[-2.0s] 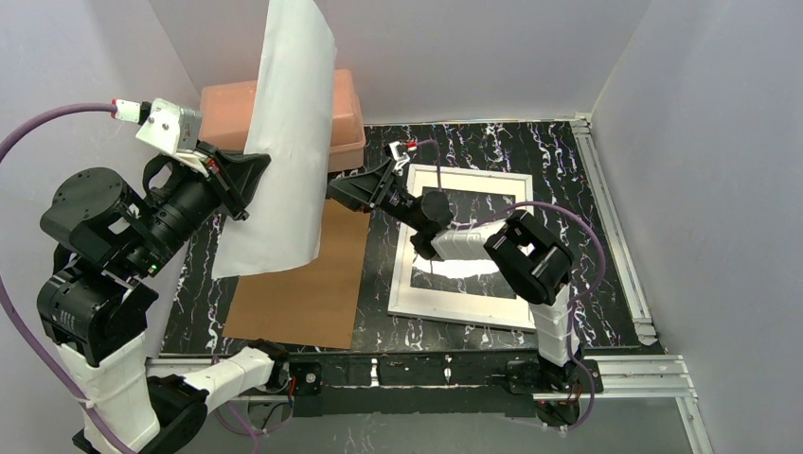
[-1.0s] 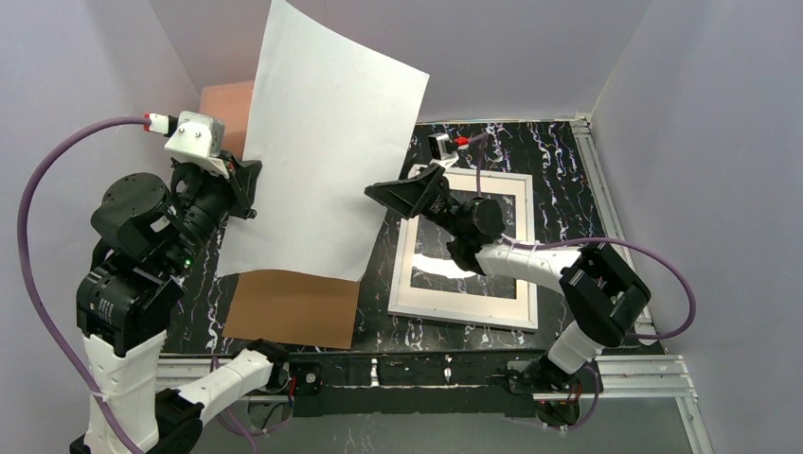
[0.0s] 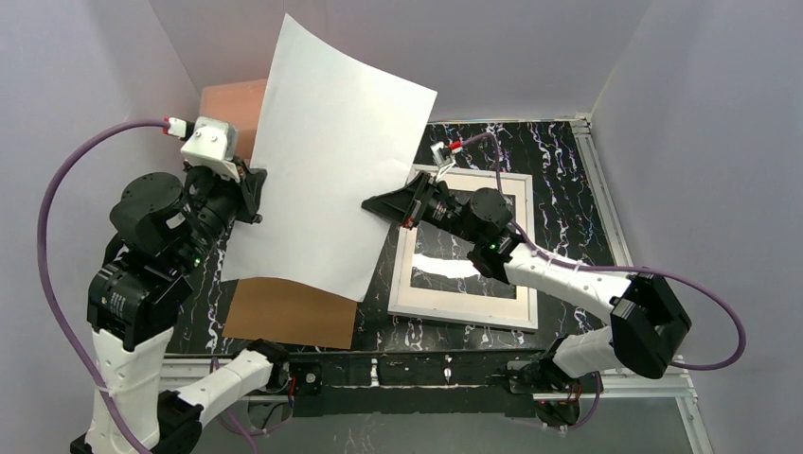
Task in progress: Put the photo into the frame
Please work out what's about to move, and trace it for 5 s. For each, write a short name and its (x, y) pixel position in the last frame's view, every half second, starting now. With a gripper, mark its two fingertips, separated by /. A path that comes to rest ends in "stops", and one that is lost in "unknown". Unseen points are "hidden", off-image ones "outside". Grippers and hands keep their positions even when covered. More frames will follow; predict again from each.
white photo sheet: (326, 168) (367, 192) (439, 218) (440, 256) (450, 263) (459, 263) (465, 262) (467, 261) (447, 223) (451, 218) (461, 236)
robot's left gripper: (264, 165)/(266, 166) (283, 201)/(325, 220) (292, 225)/(327, 250) (281, 241)/(314, 268) (273, 245)/(307, 272) (265, 245)/(301, 267) stops
robot's right gripper: (363, 201)/(363, 201) (403, 196)/(403, 196) (448, 219)/(448, 219) (463, 232)/(463, 232) (481, 232)/(481, 232) (495, 229)/(495, 229) (501, 227)/(501, 227) (504, 226)/(504, 226) (473, 204)/(473, 204) (476, 216)/(476, 216) (494, 229)/(494, 229)

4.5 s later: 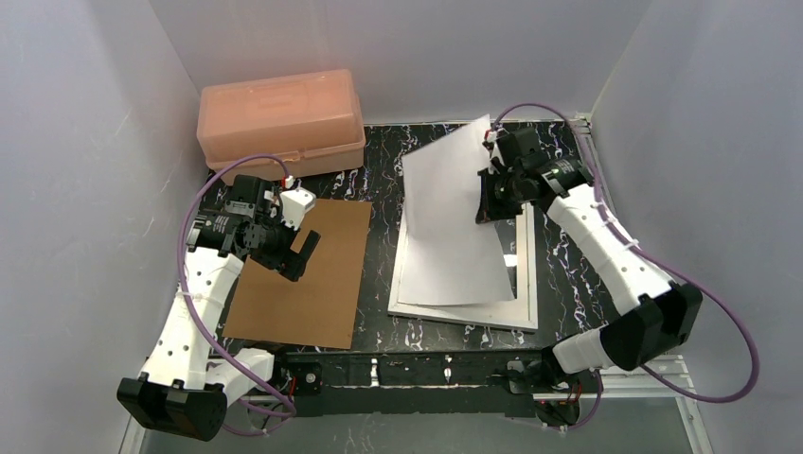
white photo sheet: (452, 218) (462, 237) (460, 235) (459, 235) (461, 235) (463, 238) (464, 239) stops
robot's left gripper: (268, 251)/(303, 271) (267, 251)/(302, 271) (266, 251)/(302, 271) (266, 251)/(302, 271) (266, 251)/(302, 271) (265, 251)/(301, 272) (265, 251)/(301, 272) (265, 251)/(301, 272) (248, 252)/(286, 268) (199, 265)/(211, 267) (204, 274)/(207, 274)
robot's right gripper: (478, 219)/(478, 219) (494, 230)/(494, 230) (495, 236)/(501, 237) (492, 232)/(498, 233) (481, 232)/(509, 239) (483, 231)/(512, 238) (486, 237)/(519, 242) (497, 243)/(533, 245) (462, 229)/(497, 232) (348, 260)/(382, 256) (340, 273)/(373, 271)

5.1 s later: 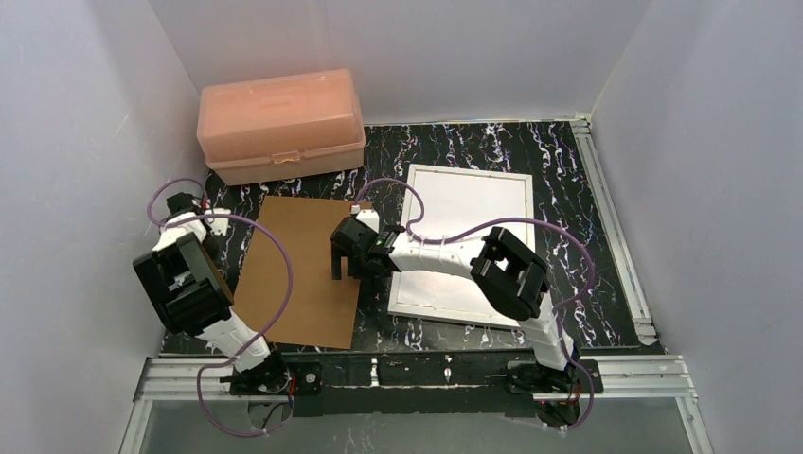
brown backing board: (301, 271) (301, 271) (303, 270) (309, 269) (319, 268) (326, 266) (333, 265) (350, 263) (363, 267) stops
robot's left gripper: (208, 276)/(210, 276) (226, 272)/(228, 272) (244, 267)/(245, 268) (245, 267)/(246, 268) (259, 261)/(260, 261) (262, 260)/(263, 261) (272, 259)/(273, 259) (294, 260)/(295, 261) (303, 264)/(304, 264) stops
robot's right gripper: (339, 275)/(372, 274) (334, 272)/(366, 273) (332, 267)/(364, 272) (334, 260)/(364, 270) (345, 260)/(375, 271) (347, 254)/(377, 266) (356, 252)/(386, 265) (382, 245)/(410, 261) (396, 244)/(422, 263) (411, 241)/(436, 257) (406, 252)/(426, 264)

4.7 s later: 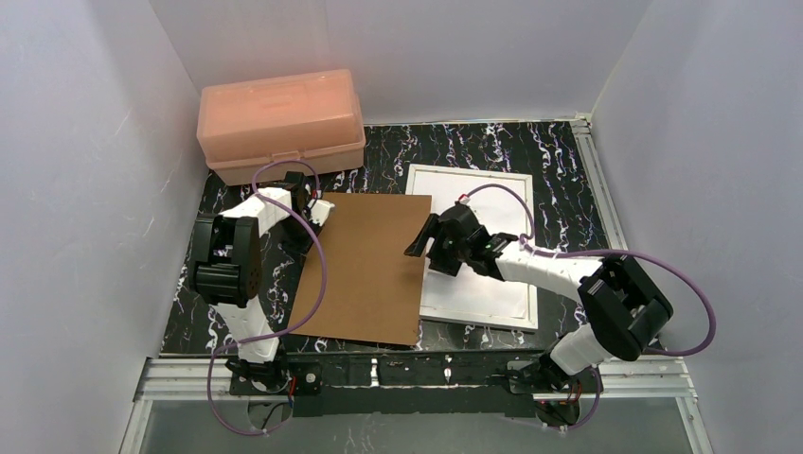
brown backing board: (364, 267) (364, 267) (364, 267) (361, 263) (356, 255) (381, 216) (443, 200) (465, 208) (467, 216) stops
robot's left gripper: (303, 264)/(304, 264) (303, 264)/(304, 264) (303, 264)/(304, 264) (301, 264)/(302, 265) (299, 265)/(300, 266) (298, 249)/(311, 255) (301, 239)/(316, 245) (314, 242)/(323, 246) (316, 247)/(322, 250) stops
robot's right gripper: (407, 251)/(430, 264) (408, 256)/(426, 267) (409, 258)/(423, 266) (414, 261)/(418, 264) (385, 242)/(392, 248) (402, 223)/(402, 223) (486, 183)/(486, 183) (499, 203)/(499, 203) (499, 205)/(499, 205) (496, 209)/(496, 209) (495, 213)/(495, 213)

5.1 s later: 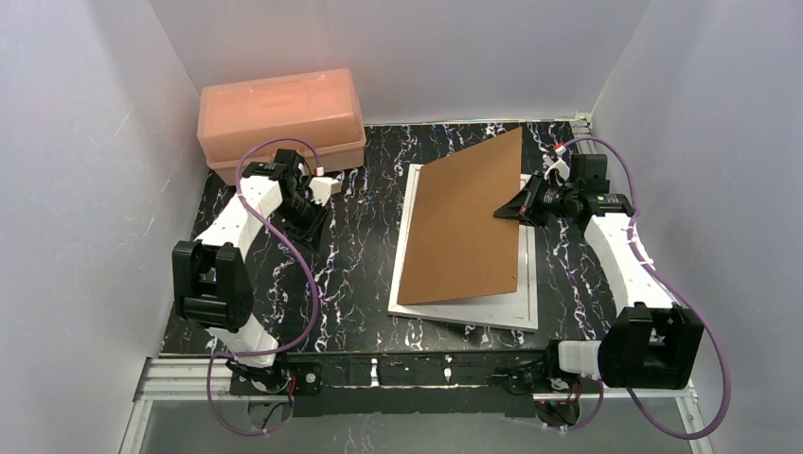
brown backing board: (464, 222) (462, 224) (462, 225) (464, 227) (467, 232) (467, 234) (467, 236) (467, 239) (465, 243) stops
robot's left gripper: (315, 249)/(319, 251) (315, 249)/(318, 251) (315, 249)/(318, 250) (315, 249)/(318, 250) (315, 249)/(318, 250) (315, 249)/(318, 250) (315, 249)/(318, 250) (315, 250)/(318, 251) (315, 250)/(318, 252) (323, 253)/(331, 256) (351, 257)/(360, 260)
robot's right gripper: (495, 213)/(495, 213) (494, 215)/(494, 215) (496, 216)/(496, 216) (497, 218)/(497, 218) (499, 226)/(513, 234) (501, 225)/(519, 233) (498, 227)/(522, 235) (500, 229)/(529, 238) (501, 222)/(531, 231) (511, 218)/(543, 229) (506, 235)/(531, 251)

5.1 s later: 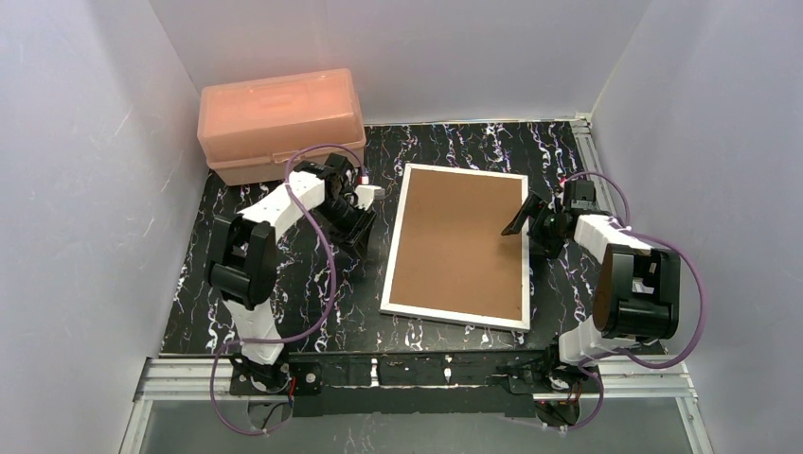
brown backing board: (459, 243) (426, 242) stops
white picture frame: (459, 245) (426, 243) stops
robot's left gripper: (357, 256)/(366, 259) (356, 249)/(365, 251) (337, 248)/(345, 249) (341, 258)/(346, 259) (343, 260)/(348, 261) (347, 260)/(351, 262) stops
robot's right gripper: (504, 232)/(527, 250) (472, 238)/(495, 252) (482, 240)/(504, 255) (470, 269)/(489, 286) (467, 266)/(484, 283) (467, 266)/(483, 283) (466, 267)/(482, 283) (462, 269)/(478, 283) (459, 270)/(478, 283) (457, 273)/(478, 283) (451, 230)/(478, 240)

